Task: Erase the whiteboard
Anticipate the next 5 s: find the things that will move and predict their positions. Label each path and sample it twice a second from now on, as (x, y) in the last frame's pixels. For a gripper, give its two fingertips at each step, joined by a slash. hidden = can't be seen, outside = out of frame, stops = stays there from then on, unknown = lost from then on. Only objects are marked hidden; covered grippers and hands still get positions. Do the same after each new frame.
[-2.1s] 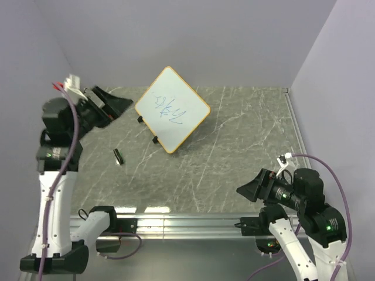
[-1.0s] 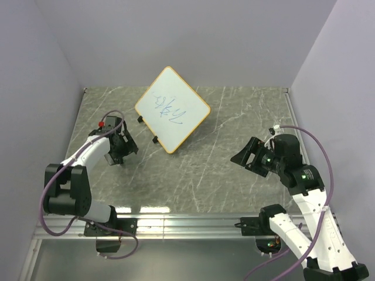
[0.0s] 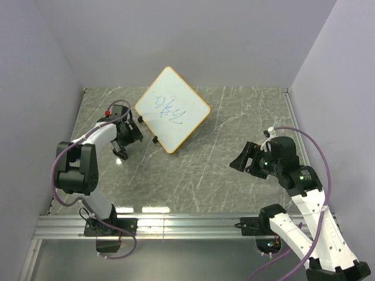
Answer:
green and black eraser: (120, 154) (117, 160) (117, 160) (117, 160) (116, 160) (119, 152) (140, 129) (172, 109) (182, 107) (187, 114) (166, 115)
robot's left gripper: (125, 149)/(140, 140) (114, 154)/(129, 144) (114, 162)/(126, 151) (113, 168)/(122, 158) (113, 164)/(118, 158) (116, 159)/(117, 159) (140, 124)/(140, 124) (178, 111)/(178, 111) (183, 109)/(183, 109) (189, 117)/(190, 117) (166, 119)/(167, 119)
robot's right gripper: (231, 164)/(245, 169) (231, 164)/(245, 169) (232, 165)/(246, 169) (233, 166)/(248, 170) (232, 166)/(247, 170) (227, 148)/(242, 152) (207, 113)/(221, 119) (198, 98)/(211, 104) (197, 106)/(201, 108) (195, 111)/(196, 112) (196, 112)/(197, 112)

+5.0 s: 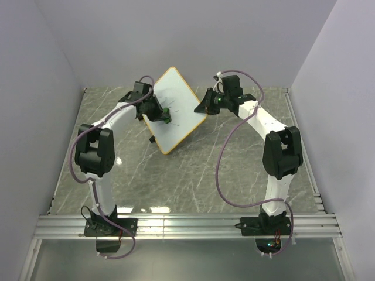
green and black eraser: (166, 115) (168, 119) (176, 124) (169, 115) (182, 105) (176, 107) (150, 114) (174, 99) (172, 96) (164, 96) (158, 94)
robot's left gripper: (168, 119)/(168, 119) (173, 124)/(173, 124) (179, 129)/(179, 129) (170, 119)/(170, 119) (184, 108)/(184, 108) (177, 110)/(177, 110) (152, 118)/(153, 118) (178, 100)/(178, 100) (163, 101)/(163, 101) (156, 103)/(156, 103) (176, 92)/(176, 92)

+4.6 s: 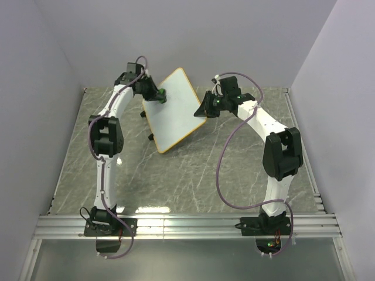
green and black eraser: (162, 96) (157, 94) (154, 94) (152, 94) (152, 94) (161, 87) (169, 86) (157, 90) (161, 86) (163, 89) (148, 105)
robot's left gripper: (164, 98)/(164, 98) (171, 92)/(171, 92) (154, 97)/(154, 97) (166, 98)/(166, 98) (149, 99)/(149, 99) (164, 88)/(164, 88) (172, 87)/(172, 87) (154, 96)/(154, 96) (167, 86)/(167, 86) (162, 90)/(162, 90) (150, 108)/(150, 108)

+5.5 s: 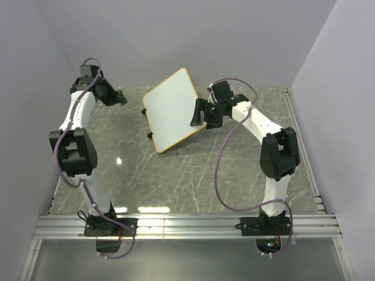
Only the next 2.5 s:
green and black eraser: (121, 97) (114, 157) (117, 162) stops
robot's left gripper: (123, 100)/(123, 100) (114, 158)/(119, 154) (102, 161)/(119, 146) (97, 125)/(112, 109) (99, 110)/(113, 95) (98, 108)/(113, 94)
robot's right gripper: (192, 124)/(207, 127) (216, 119)/(233, 121) (234, 160)/(249, 160) (244, 186)/(259, 184) (242, 199)/(257, 197) (244, 202)/(258, 200)

